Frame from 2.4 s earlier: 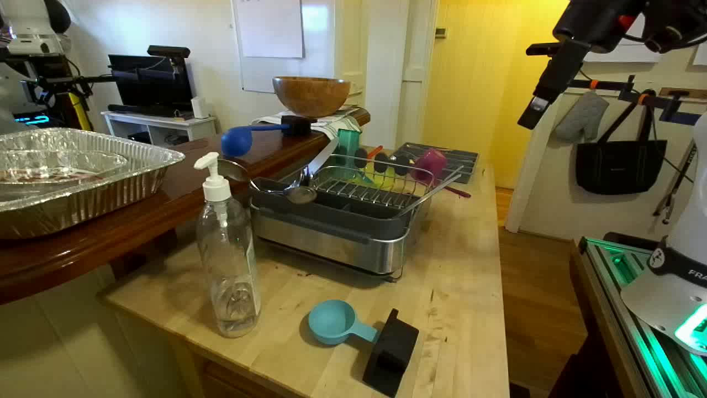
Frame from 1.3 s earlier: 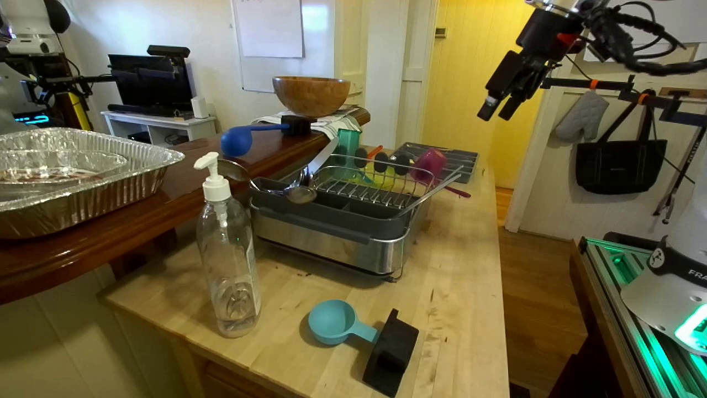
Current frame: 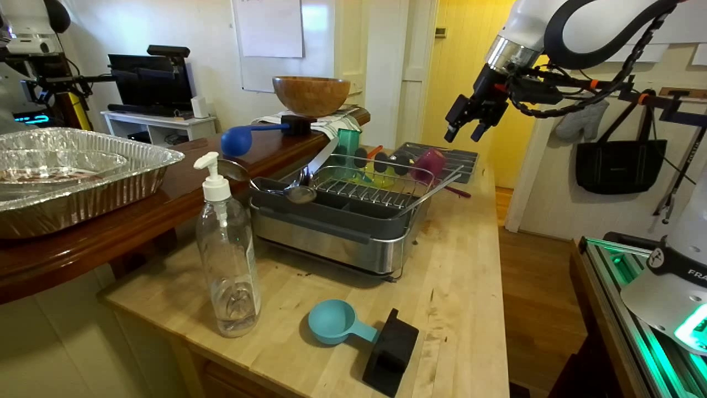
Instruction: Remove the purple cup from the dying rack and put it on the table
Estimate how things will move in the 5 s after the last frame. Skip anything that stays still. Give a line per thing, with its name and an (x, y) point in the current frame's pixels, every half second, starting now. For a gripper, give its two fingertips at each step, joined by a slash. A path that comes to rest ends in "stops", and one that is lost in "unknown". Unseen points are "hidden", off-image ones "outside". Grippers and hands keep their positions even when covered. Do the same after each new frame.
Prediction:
gripper: (472, 140)/(448, 142) (458, 152)/(434, 151) (442, 158)/(420, 157) (435, 159)/(418, 158) (433, 148)/(416, 145) (434, 133)/(416, 129) (444, 146)/(421, 143) (443, 162)/(420, 160) (437, 165)/(414, 164) (431, 167)/(415, 166) (430, 161)/(414, 160)

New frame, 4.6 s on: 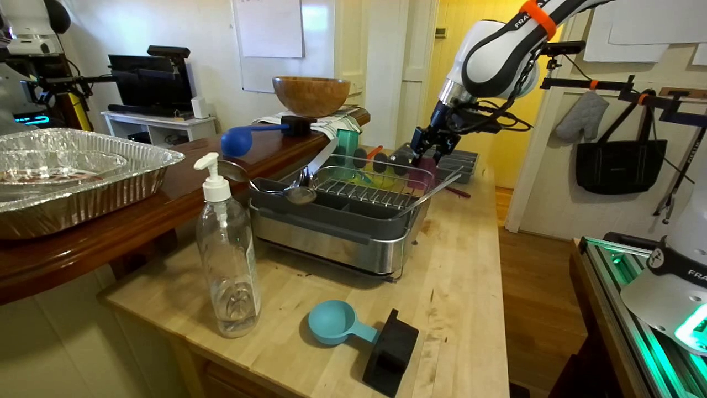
purple plastic cup: (422, 175) (422, 164) (423, 147) (424, 134) (435, 137) (446, 153) (457, 169) (462, 178) (462, 185) stops
gripper: (431, 167)/(415, 166) (430, 158)/(414, 157) (431, 140)/(415, 138) (431, 127)/(416, 125) (443, 129)/(428, 129) (457, 147)/(442, 148) (466, 162)/(452, 165) (470, 170)/(455, 173) (471, 171)/(452, 174) stops

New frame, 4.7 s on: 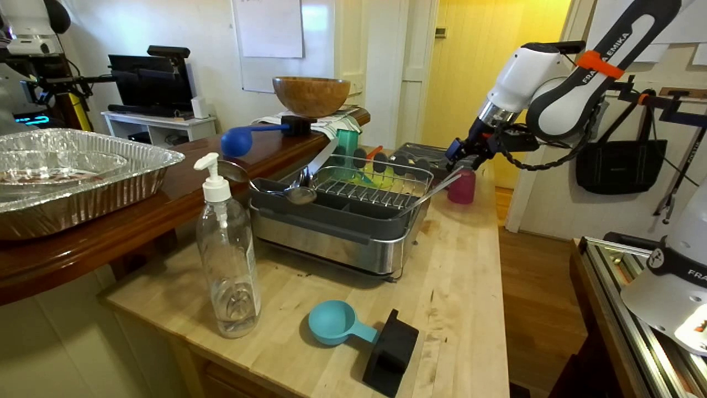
purple plastic cup: (462, 187) (462, 187) (462, 187) (462, 187) (462, 187) (460, 188) (456, 189) (455, 189) (453, 189) (452, 188) (450, 171)
gripper: (471, 168)/(448, 170) (474, 179)/(449, 179) (477, 171)/(451, 169) (478, 172)/(452, 169) (471, 181)/(445, 177) (467, 186)/(441, 182) (461, 189)/(444, 186) (466, 189)/(440, 185) (463, 193)/(441, 191) (461, 192)/(440, 190) (456, 169)/(438, 171)

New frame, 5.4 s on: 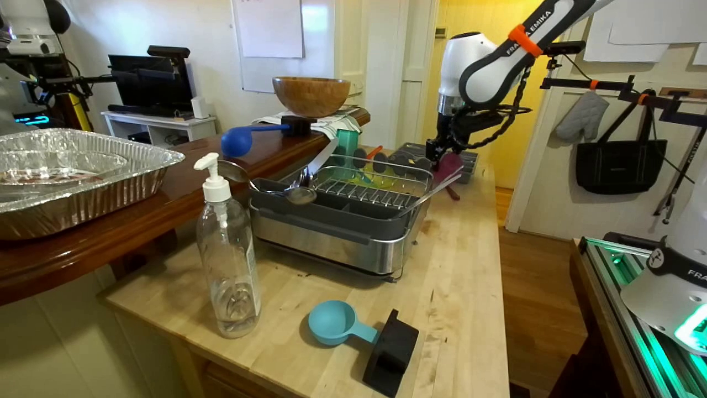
purple plastic cup: (447, 169) (446, 174) (445, 178) (445, 184) stops
gripper: (452, 164)/(435, 170) (450, 164)/(433, 171) (451, 167)/(432, 174) (453, 169)/(429, 176) (455, 170)/(429, 176) (460, 165)/(433, 165) (467, 175)/(439, 170) (469, 164)/(441, 158) (478, 165)/(448, 164) (477, 171)/(448, 173) (469, 178)/(439, 177)

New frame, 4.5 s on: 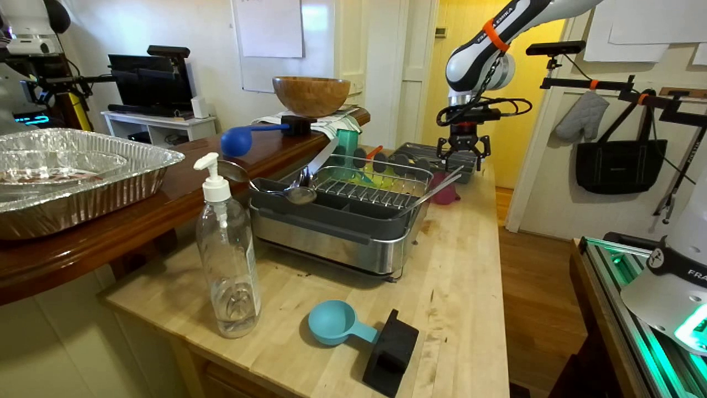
purple plastic cup: (444, 187) (441, 186) (438, 185) (434, 182) (428, 168) (433, 171) (438, 174) (443, 177) (447, 181) stops
gripper: (478, 171)/(448, 172) (469, 177)/(440, 177) (457, 186)/(438, 184) (443, 175)/(441, 175) (439, 159)/(438, 159) (440, 160)/(439, 160) (448, 160)/(447, 160) (454, 166)/(453, 166) (460, 167)/(449, 168) (468, 164)/(443, 166) (467, 159)/(440, 159)

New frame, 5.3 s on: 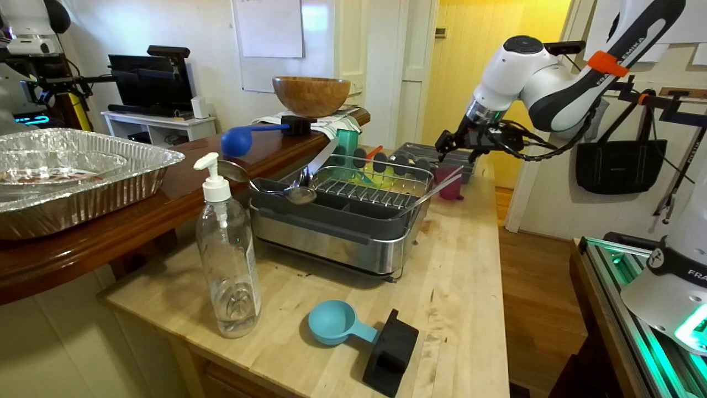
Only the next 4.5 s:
purple plastic cup: (449, 182) (443, 184) (437, 186) (438, 188) (443, 191) (447, 189) (456, 187) (457, 195) stops
gripper: (467, 161)/(440, 161) (461, 176)/(442, 176) (447, 185)/(444, 185) (445, 188)/(444, 188) (451, 193)/(449, 193) (457, 189)/(456, 189) (465, 184)/(464, 184) (472, 185)/(464, 186) (480, 180)/(458, 183) (481, 171)/(457, 172)

